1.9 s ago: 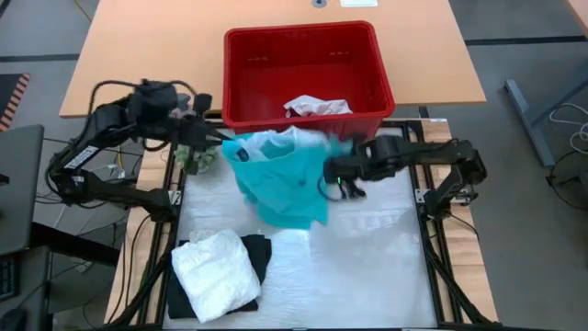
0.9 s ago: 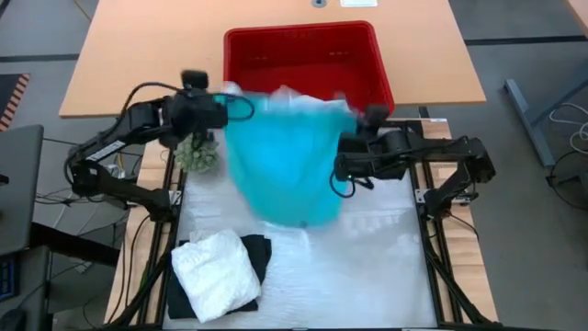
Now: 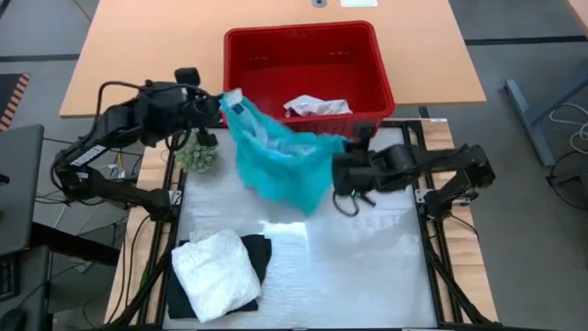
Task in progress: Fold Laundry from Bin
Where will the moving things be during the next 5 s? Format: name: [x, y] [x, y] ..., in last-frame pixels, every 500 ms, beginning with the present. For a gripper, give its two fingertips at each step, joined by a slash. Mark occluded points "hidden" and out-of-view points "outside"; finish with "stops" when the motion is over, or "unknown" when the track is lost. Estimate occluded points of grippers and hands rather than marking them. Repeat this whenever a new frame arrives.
turquoise shorts: [283, 158] [294, 158] [296, 180] [298, 202] [300, 218] [300, 223] [300, 229] stops
robot's left gripper: [222, 96]/[222, 96] [231, 97]/[231, 97] [241, 101]/[241, 101] [243, 143]/[243, 143] [248, 207]/[248, 207] [246, 215]/[246, 215] [245, 216]/[245, 216] [241, 216]/[241, 216] [240, 212]/[240, 212] stops
robot's right gripper: [345, 142]/[345, 142] [354, 134]/[354, 134] [365, 107]/[365, 107] [348, 166]/[348, 165] [344, 253]/[344, 252] [345, 274]/[346, 269] [337, 247]/[341, 234] [322, 245]/[323, 231] [316, 250]/[318, 236] [323, 253]/[324, 239] [325, 265]/[327, 251]

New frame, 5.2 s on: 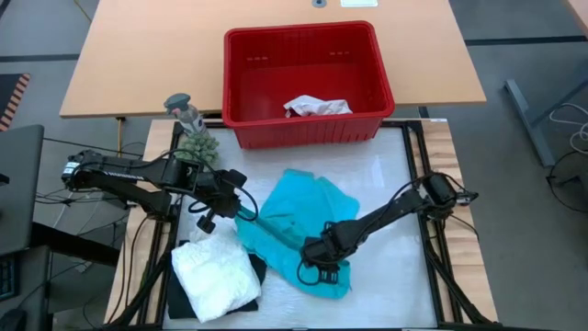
robot's left gripper: [240, 211]/[240, 211] [240, 211]/[240, 211] [243, 202]/[243, 202] [239, 201]/[232, 212] [257, 200]/[247, 210] [256, 204]/[246, 215] [253, 210]/[249, 214] [233, 205]/[233, 205] [251, 199]/[251, 199] [254, 199]/[254, 199] [255, 193]/[252, 196]
robot's right gripper: [325, 266]/[327, 252] [328, 268]/[329, 259] [326, 259]/[326, 259] [322, 254]/[322, 253] [321, 253]/[321, 253] [322, 254]/[322, 253] [324, 256]/[324, 256] [338, 257]/[338, 257] [330, 253]/[330, 253] [331, 260]/[333, 256] [330, 261]/[337, 247]

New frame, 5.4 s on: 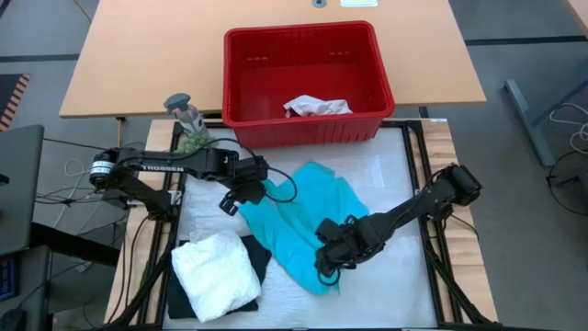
robot's left gripper: [257, 191]/[254, 196] [259, 192]/[256, 198] [262, 192]/[258, 197] [262, 192]/[258, 197] [262, 193]/[259, 199] [263, 193]/[259, 199] [263, 193]/[259, 199] [263, 192]/[260, 198] [268, 192]/[265, 198] [280, 201]/[276, 206] [293, 158]/[293, 164]
robot's right gripper: [323, 255]/[333, 242] [322, 263]/[330, 250] [325, 259]/[331, 246] [319, 262]/[325, 249] [320, 254]/[326, 241] [317, 258]/[322, 245] [318, 265]/[324, 254] [319, 271]/[323, 259] [321, 269]/[322, 268] [324, 264]/[325, 263] [324, 263]/[324, 262]

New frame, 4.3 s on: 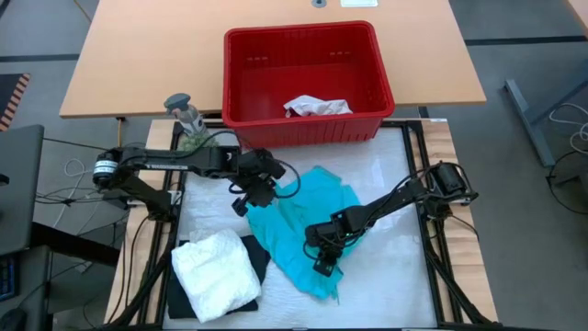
robot's left gripper: [277, 198]/[272, 203] [292, 182]/[288, 188] [292, 159]/[291, 165] [284, 199]/[280, 205] [291, 183]/[282, 198] [285, 185]/[276, 198] [285, 188]/[276, 199] [284, 191]/[275, 203] stops

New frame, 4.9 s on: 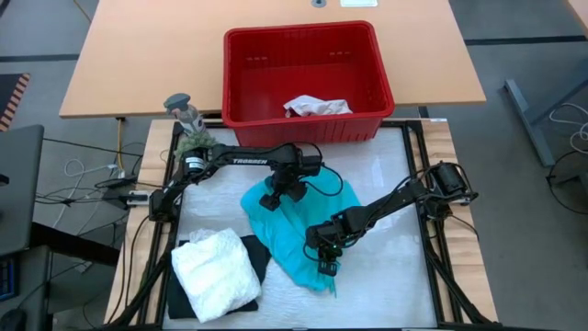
robot's left gripper: [282, 193]/[273, 206] [297, 185]/[289, 200] [318, 178]/[311, 195] [323, 176]/[317, 194] [322, 178]/[320, 195] [291, 187]/[285, 203] [290, 147]/[286, 167] [272, 155]/[270, 172] [270, 160]/[268, 177] [271, 170]/[267, 184] [265, 170]/[264, 182]

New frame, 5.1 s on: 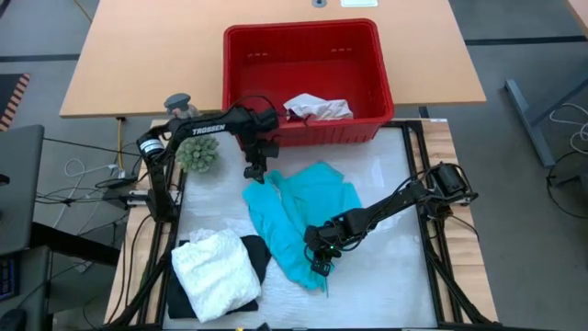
turquoise shorts: [302, 221] [303, 220] [304, 219] [304, 210] [304, 188] [302, 158] [301, 118] [311, 124] [301, 134] [299, 191] [302, 203]
robot's left gripper: [265, 172]/[264, 184] [271, 170]/[269, 183] [271, 174]/[270, 175] [259, 164]/[259, 164] [241, 141]/[241, 141] [233, 106]/[233, 106] [214, 62]/[214, 62] [239, 80]/[239, 80] [239, 105]/[239, 105] [237, 190]/[237, 190] [246, 200]/[246, 200]
robot's right gripper: [314, 259]/[315, 258] [315, 258]/[315, 257] [315, 258]/[316, 257] [318, 254]/[319, 253] [333, 210]/[333, 210] [364, 164]/[365, 163] [380, 104]/[381, 103] [385, 98]/[386, 97] [370, 125]/[371, 124] [354, 217]/[355, 216] [353, 239]/[353, 238]

